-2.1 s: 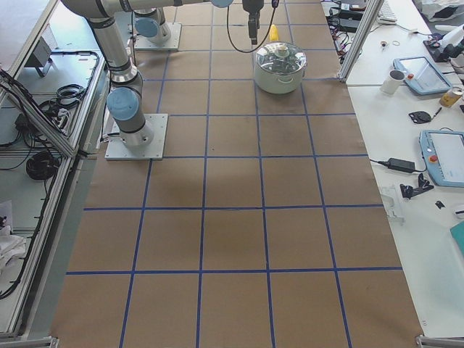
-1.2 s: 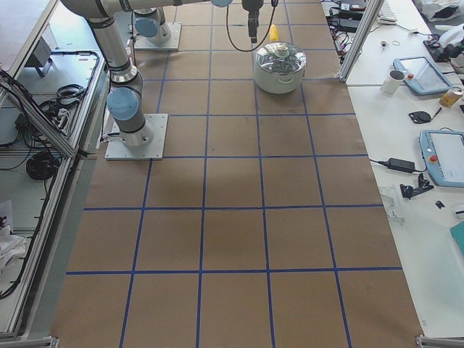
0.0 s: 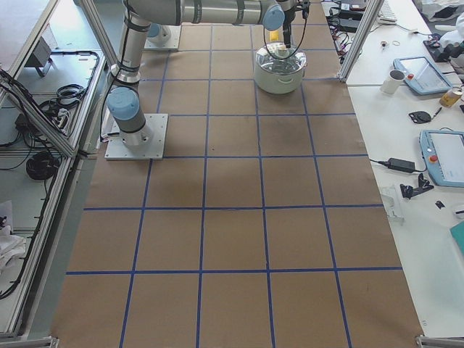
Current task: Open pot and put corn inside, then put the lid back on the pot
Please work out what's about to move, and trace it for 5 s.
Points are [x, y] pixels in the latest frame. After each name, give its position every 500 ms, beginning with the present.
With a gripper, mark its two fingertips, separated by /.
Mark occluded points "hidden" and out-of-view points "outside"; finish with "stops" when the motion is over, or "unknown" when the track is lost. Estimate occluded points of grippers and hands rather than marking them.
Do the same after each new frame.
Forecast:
glass pot lid: [281, 57] [281, 57] [281, 57] [281, 57] [281, 57] [281, 57] [282, 55] [276, 51] [268, 46] [260, 43] [255, 43]
robot's left gripper: outside outside outside outside/[275, 3] [269, 5]/[284, 6] [272, 17]/[286, 17] [274, 28]/[288, 28] [268, 33]/[282, 35] [265, 35]/[279, 38] [267, 37]/[277, 39] [270, 36]/[276, 38]
robot's right gripper: [288, 36]/[288, 49] [285, 45]/[286, 58] [284, 49]/[285, 60] [284, 50]/[285, 59] [284, 50]/[285, 58] [284, 50]/[285, 58] [285, 50]/[286, 57] [287, 38]/[288, 46] [277, 31]/[278, 39] [264, 31]/[265, 39] [260, 32]/[261, 40]

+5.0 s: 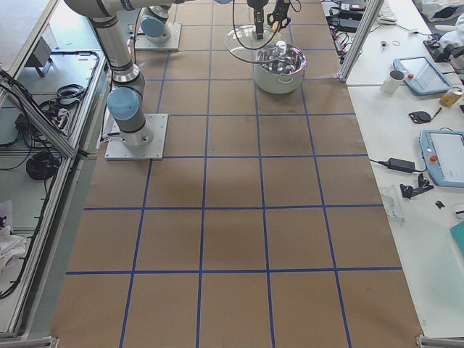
yellow corn cob: [275, 31] [276, 26] [278, 21] [280, 21] [284, 33] [288, 45] [290, 54] [289, 57] [288, 60] [283, 64] [277, 68]
robot's left gripper: [270, 37]/[276, 38] [266, 24]/[273, 26] [274, 11]/[280, 12] [277, 26]/[283, 27] [283, 43]/[289, 43] [285, 49]/[291, 48] [285, 54]/[291, 54] [284, 56]/[290, 56] [282, 58]/[288, 58] [282, 60]/[291, 60] [281, 56]/[293, 56]

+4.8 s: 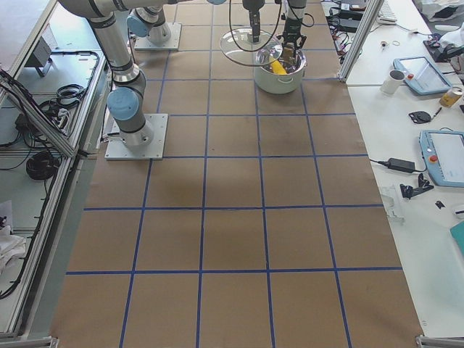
glass pot lid: [251, 46] [251, 45] [254, 45] [264, 46] [275, 47] [279, 50] [280, 52] [280, 54] stops
robot's left gripper: [282, 58]/[293, 58] [281, 47]/[293, 48] [270, 23]/[286, 26] [260, 3]/[273, 9] outside outside outside outside stops
robot's right gripper: [255, 35]/[256, 43] [255, 34]/[256, 42] [255, 34]/[256, 42] [261, 38]/[262, 45] [279, 38]/[281, 46] [282, 39]/[283, 46] [283, 44]/[284, 51] [283, 47]/[284, 54] stops

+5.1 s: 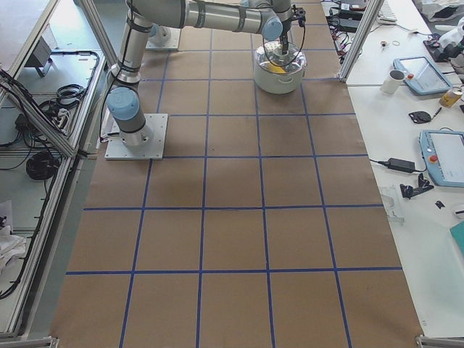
robot's right gripper: [283, 49]/[285, 56] [284, 49]/[286, 56] [285, 49]/[287, 56] [284, 50]/[286, 57] [282, 51]/[284, 57] [282, 51]/[284, 58] [283, 45]/[286, 57] [280, 41]/[281, 55] [260, 39]/[259, 54] [255, 37]/[254, 51] [255, 37]/[255, 51]

